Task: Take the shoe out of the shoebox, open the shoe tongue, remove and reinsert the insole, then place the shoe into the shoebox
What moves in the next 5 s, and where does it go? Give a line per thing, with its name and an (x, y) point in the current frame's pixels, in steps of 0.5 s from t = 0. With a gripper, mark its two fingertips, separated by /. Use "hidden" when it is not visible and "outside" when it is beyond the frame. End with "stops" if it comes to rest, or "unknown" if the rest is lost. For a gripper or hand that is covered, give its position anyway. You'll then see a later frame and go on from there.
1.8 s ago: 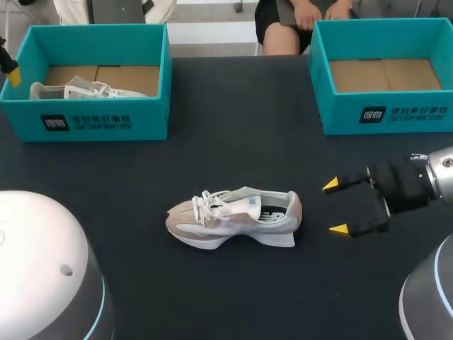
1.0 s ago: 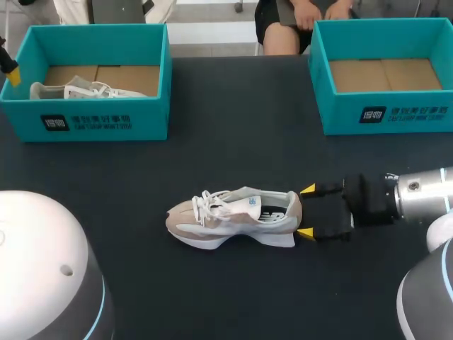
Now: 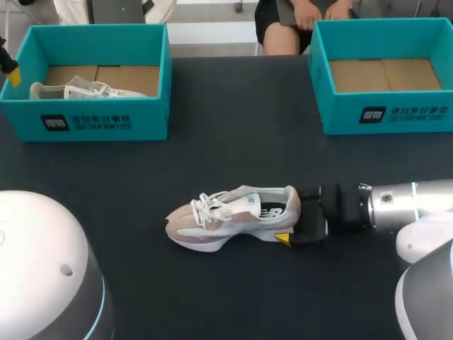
robot's left gripper: (16, 87)/outside (16, 87)/outside (16, 87)/outside (16, 87)/outside (16, 87)/outside (18, 84)/outside (55, 69)/(16, 80) (60, 65)/(23, 86) (124, 81)/(102, 108) (146, 88)/(146, 120) (142, 89)/(153, 120)
robot's right gripper: (276, 238)/(279, 205) (271, 241)/(273, 208) (270, 241)/(271, 208) (268, 241)/(267, 210) stops

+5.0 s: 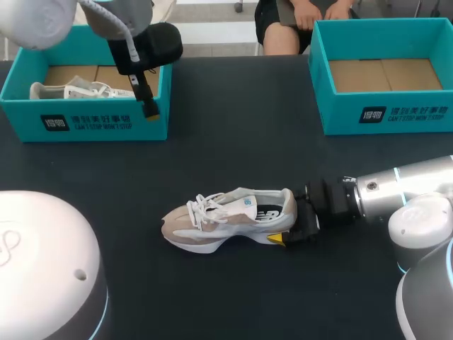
robot's left gripper: (142, 89)/(153, 120) (140, 97)/(160, 125) (161, 134)/(196, 152) (190, 170)/(230, 181) (207, 179)/(246, 191) (208, 192)/(249, 195) (226, 201)/(265, 203) (220, 212)/(256, 216) (216, 210)/(240, 213) (207, 211)/(209, 211) (176, 219)/(196, 218)

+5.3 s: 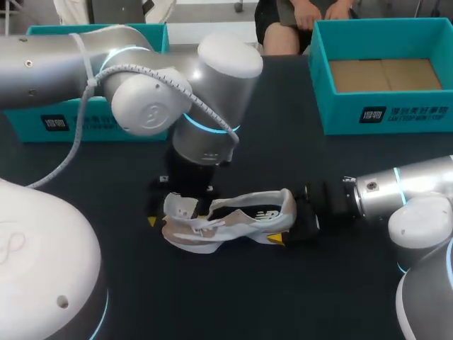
robot's left gripper: (155, 224)/(191, 223) (142, 221)/(180, 222) (144, 189)/(184, 199) (174, 149)/(205, 168) (225, 141)/(229, 149) (228, 151)/(228, 151) (252, 189)/(252, 190) (257, 216)/(257, 217) (256, 216)/(256, 217) (253, 224)/(253, 225) (250, 233)/(250, 234)

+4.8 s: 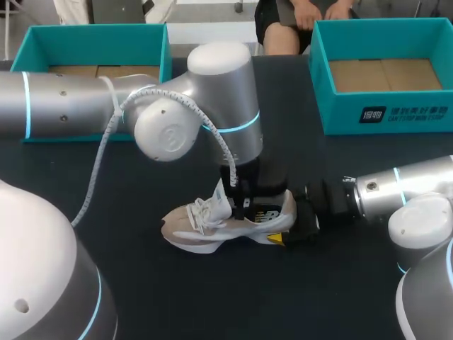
blue and black insole: (231, 222) (231, 222) (231, 222) (231, 218) (232, 210) (233, 203) (241, 201) (250, 200) (250, 200) (250, 200) (257, 195)
robot's left gripper: (251, 230)/(251, 231) (249, 229)/(248, 236) (249, 227)/(248, 234) (247, 224)/(247, 225) (238, 207)/(239, 208) (235, 195)/(235, 196) (255, 191)/(255, 192) (265, 187)/(266, 199) (266, 190)/(268, 209) (268, 187)/(271, 205) (277, 193)/(277, 195)

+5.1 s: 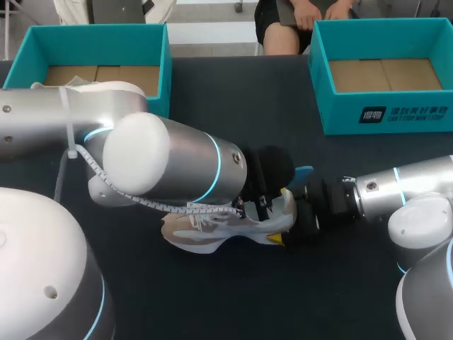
blue and black insole: (258, 194) (261, 165) (264, 136) (262, 110) (251, 104) (253, 101) (266, 93) (274, 107) (278, 125) stops
robot's left gripper: (279, 189)/(280, 192) (292, 168)/(293, 171) (305, 137)/(305, 139) (282, 95)/(282, 96) (269, 95)/(269, 96) (272, 90)/(272, 91) (284, 65)/(284, 65) (293, 77)/(294, 76) (294, 90)/(295, 89) stops

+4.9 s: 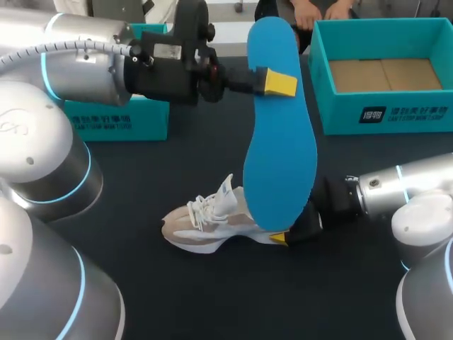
robot's right gripper: (270, 240)/(269, 209) (280, 237)/(278, 207) (287, 230)/(285, 198) (290, 218)/(292, 187) (291, 216)/(297, 185) (288, 216)/(290, 184) (286, 217)/(288, 185) (276, 201)/(278, 169) (261, 209)/(262, 179) (253, 212)/(254, 200) (255, 208)/(255, 207)

